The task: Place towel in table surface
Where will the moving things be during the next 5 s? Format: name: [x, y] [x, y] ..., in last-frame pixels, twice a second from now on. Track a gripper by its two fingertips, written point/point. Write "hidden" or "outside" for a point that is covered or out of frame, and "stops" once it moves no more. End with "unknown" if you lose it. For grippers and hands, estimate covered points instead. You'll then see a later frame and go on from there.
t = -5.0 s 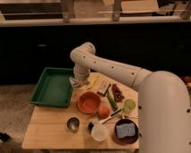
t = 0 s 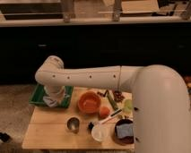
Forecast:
light blue towel: [55, 100] [54, 102] [52, 103] [51, 105] [50, 106] [49, 107] [48, 109] [47, 110] [46, 112] [45, 113] [44, 114]
robot's right gripper: [58, 104]/[56, 103] [56, 105]/[54, 105] [54, 107]/[52, 106] [53, 107]/[51, 106] [52, 108]/[50, 107] [51, 109]/[49, 109] [51, 110]/[49, 110] [51, 112]/[48, 112] [50, 114]/[47, 113] [49, 115]/[47, 115] [48, 117]/[46, 117]

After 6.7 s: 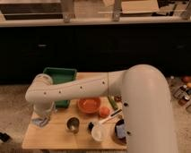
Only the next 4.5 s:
light blue towel: [43, 120] [42, 121] [42, 122] [42, 122] [42, 123] [43, 124] [43, 125] [43, 127] [42, 129] [41, 129]
robot's right gripper: [47, 122]/[45, 122] [47, 123]/[44, 123] [46, 125]/[44, 125] [47, 125]/[44, 125] [47, 126]/[45, 126] [47, 127]/[45, 127] [47, 128]/[45, 128] [47, 130]/[45, 130] [49, 130]/[39, 133] [55, 127]/[32, 134]

